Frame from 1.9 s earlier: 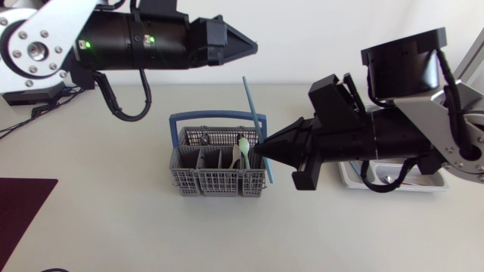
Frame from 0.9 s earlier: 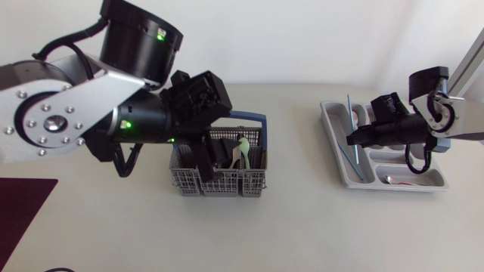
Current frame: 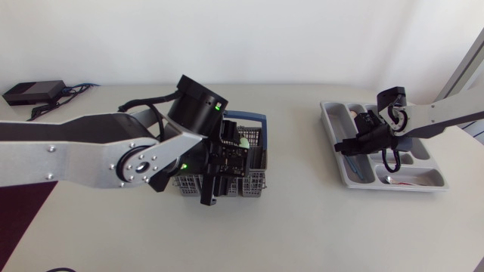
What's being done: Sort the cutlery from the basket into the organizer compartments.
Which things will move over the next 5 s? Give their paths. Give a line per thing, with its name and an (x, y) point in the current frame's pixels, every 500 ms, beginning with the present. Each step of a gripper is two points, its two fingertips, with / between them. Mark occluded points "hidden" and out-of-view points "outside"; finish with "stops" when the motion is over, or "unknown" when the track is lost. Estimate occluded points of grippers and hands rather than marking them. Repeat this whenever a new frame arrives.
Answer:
white plastic spoon: hidden hidden hidden hidden hidden hidden (243, 131) (275, 130) (284, 136) (293, 141) (299, 144)
robot's left gripper: (238, 147)/(233, 178) (243, 140)/(238, 157) (240, 148)/(234, 161) (237, 149)/(230, 160) (232, 153)/(224, 165) (229, 140)/(220, 153) (229, 96)/(222, 117) (263, 121)/(263, 121) (283, 132)/(283, 132) (284, 138)/(284, 138) (282, 143)/(282, 143)
robot's right gripper: (342, 154)/(349, 153) (342, 154)/(356, 151) (338, 157)/(352, 154) (336, 158)/(350, 154) (338, 157)/(352, 153) (337, 156)/(352, 151) (330, 147)/(346, 138) (319, 154)/(334, 137) (299, 155)/(315, 136) (295, 150)/(305, 137) (295, 147)/(298, 144)

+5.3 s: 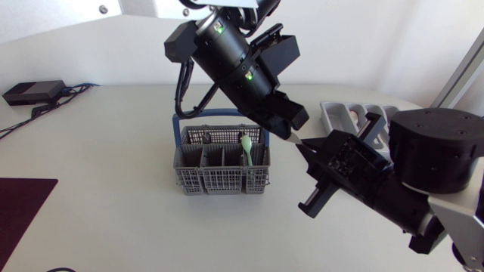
white plastic spoon: (301, 144) (309, 156) (347, 175) (378, 169) (397, 168) (399, 173) (401, 177) stops
robot's left gripper: (280, 139)/(286, 143) (250, 71)/(271, 78) (238, 114)/(253, 134) (239, 132)/(250, 156) (242, 135)/(252, 159) (242, 139)/(252, 163) (239, 142)/(249, 166) (229, 147)/(239, 172) (235, 140)/(248, 160) (238, 145)/(252, 163) (236, 141)/(251, 156)
robot's right gripper: (297, 146)/(298, 145) (307, 160)/(308, 159) (340, 176)/(341, 176) (374, 173)/(374, 173) (394, 174)/(394, 174) (394, 182)/(394, 182) (395, 182)/(395, 171) (376, 165)/(382, 139) (349, 183)/(357, 152) (345, 191)/(353, 159) (344, 192)/(352, 160)

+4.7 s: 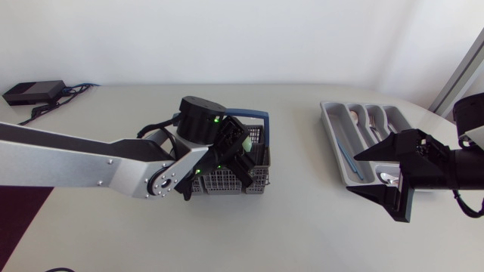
green plastic spoon: (248, 152) (248, 152) (248, 152) (250, 152) (256, 153) (256, 153) (257, 152) (258, 151) (258, 142) (258, 132) (268, 138)
robot's left gripper: (239, 142)/(254, 159) (237, 141)/(252, 156) (245, 136)/(260, 150) (249, 141)/(261, 154) (254, 148)/(264, 159) (258, 147)/(265, 155) (261, 149)/(266, 155) (262, 150)/(264, 152) (261, 150)/(261, 150) (263, 134)/(263, 134) (290, 140)/(291, 140)
robot's right gripper: (345, 191)/(353, 160) (343, 193)/(350, 161) (342, 194)/(350, 163) (341, 196)/(349, 165) (341, 198)/(349, 166) (341, 198)/(349, 167) (342, 198)/(350, 166) (342, 200)/(350, 168) (339, 201)/(347, 167) (326, 192)/(336, 160) (309, 170)/(323, 140)

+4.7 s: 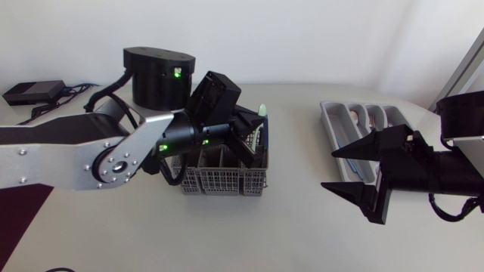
green plastic spoon: (258, 128) (275, 144) (292, 159) (295, 165) (300, 172) (362, 154) (402, 158) (409, 172) (405, 179) stops
robot's left gripper: (263, 125)/(264, 125) (300, 153)/(300, 153) (298, 154)/(298, 154) (299, 158)/(299, 158) (273, 90)/(291, 108) (186, 67)/(213, 88) (159, 94)/(184, 118) (150, 104)/(175, 130) (136, 107)/(161, 133) (135, 135)/(154, 160) (161, 178)/(165, 186)
robot's right gripper: (320, 187)/(331, 156) (297, 175)/(309, 145) (283, 180)/(290, 159) (285, 170)/(286, 166) (296, 178)/(296, 177) (367, 146)/(367, 146) (404, 160)/(404, 160) (416, 173)/(416, 173) (416, 186)/(421, 173) (395, 165)/(412, 141) (319, 140)/(322, 136)

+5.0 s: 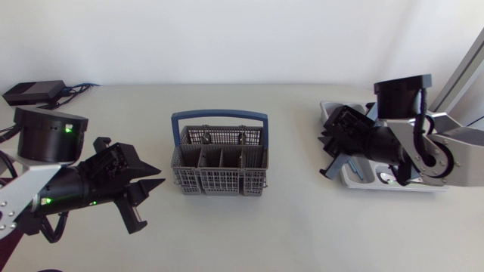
gray cutlery basket with blue handle: (220, 155) (218, 156) (216, 156) (219, 158) (221, 160) (224, 164) (227, 168) (227, 168) (228, 168) (234, 170) (241, 166)
metal spoon: (206, 143) (209, 141) (212, 140) (216, 141) (220, 142) (232, 147) (246, 156) (246, 156) (246, 156) (252, 160) (258, 163)
robot's left gripper: (161, 178)/(165, 186) (186, 205)/(186, 205) (182, 180)/(182, 180) (174, 167)/(174, 167) (179, 158)/(179, 158) (194, 150)/(194, 150) (187, 144)/(187, 144) (179, 193)/(179, 193) (193, 206)/(193, 206) (189, 181)/(189, 182) (198, 162)/(198, 162)
robot's right gripper: (319, 140)/(322, 136) (272, 124)/(273, 124) (256, 142)/(256, 142) (283, 142)/(283, 142) (268, 149)/(268, 149) (259, 179)/(259, 179) (276, 171)/(276, 171) (274, 130)/(274, 130) (263, 132)/(263, 132) (280, 148)/(280, 148) (287, 161)/(287, 161)

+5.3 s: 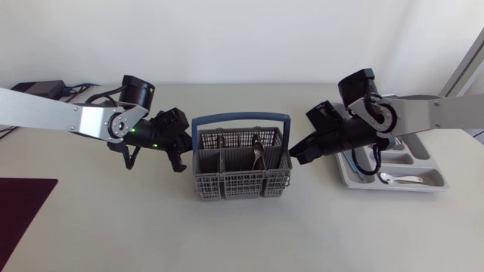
robot's left gripper: (201, 151)/(201, 151) (202, 146)/(202, 146) (192, 142)/(192, 142) (169, 142)/(171, 145) (187, 157)/(188, 161) (226, 156)/(226, 166) (249, 148)/(247, 160) (259, 153)/(253, 163) (264, 145)/(256, 154) (257, 151)/(248, 158) (249, 150)/(240, 158)
robot's right gripper: (285, 155)/(285, 155) (283, 157)/(283, 157) (293, 152)/(294, 152) (288, 155)/(294, 151) (272, 158)/(278, 152) (280, 159)/(286, 152) (290, 173)/(296, 166) (291, 183)/(297, 176) (294, 184)/(299, 176) stops

